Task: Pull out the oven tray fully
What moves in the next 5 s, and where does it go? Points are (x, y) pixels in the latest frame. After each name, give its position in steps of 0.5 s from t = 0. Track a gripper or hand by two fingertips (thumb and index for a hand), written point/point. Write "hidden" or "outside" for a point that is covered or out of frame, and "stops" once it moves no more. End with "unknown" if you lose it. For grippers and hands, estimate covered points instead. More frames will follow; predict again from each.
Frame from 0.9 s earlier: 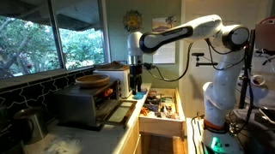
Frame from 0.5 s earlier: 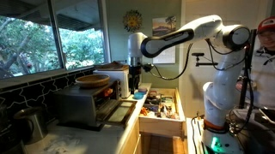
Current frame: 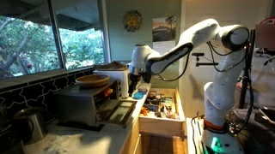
human hand: (244, 81)/(246, 85) (247, 82)/(249, 86) (247, 78)/(249, 82) (250, 84)/(253, 88) (253, 86)/(256, 90) (247, 73)/(250, 77) (253, 79)/(255, 83) (256, 81)/(259, 85) (258, 82)/(261, 86) (258, 80)/(261, 84) (256, 76)/(259, 81)
gripper: (134, 89)/(131, 96) (130, 88)/(126, 94) (125, 88)/(120, 93) (124, 88)/(118, 92) (118, 86)/(113, 88) (115, 93)/(110, 96) (115, 92)/(109, 95) (110, 95)/(105, 99) (107, 94)/(102, 99) (104, 97)/(100, 102) (105, 99)/(100, 104)

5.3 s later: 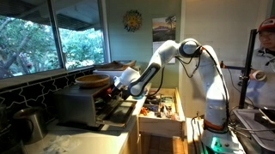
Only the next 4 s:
metal oven tray: (97, 101) (103, 102) (106, 103) (108, 103) stops
red toy: (109, 92) (112, 93) (115, 94) (116, 94) stops
green toy: (97, 100) (103, 100) (107, 100) (109, 100) stops
human hand: (254, 74)/(257, 78) (253, 72)/(256, 76) (254, 70)/(257, 75) (256, 71)/(259, 75) (257, 73)/(260, 78) (258, 74)/(262, 80) (262, 70)/(266, 76) (259, 63)/(263, 68) (254, 56)/(257, 60)
gripper: (109, 100)/(103, 104) (117, 102)/(111, 106) (123, 102)/(118, 106) (122, 100)/(117, 104) (125, 103)/(120, 108) (124, 104)/(120, 108) (123, 101)/(119, 106) (122, 99)/(118, 105) (125, 93)/(121, 97)

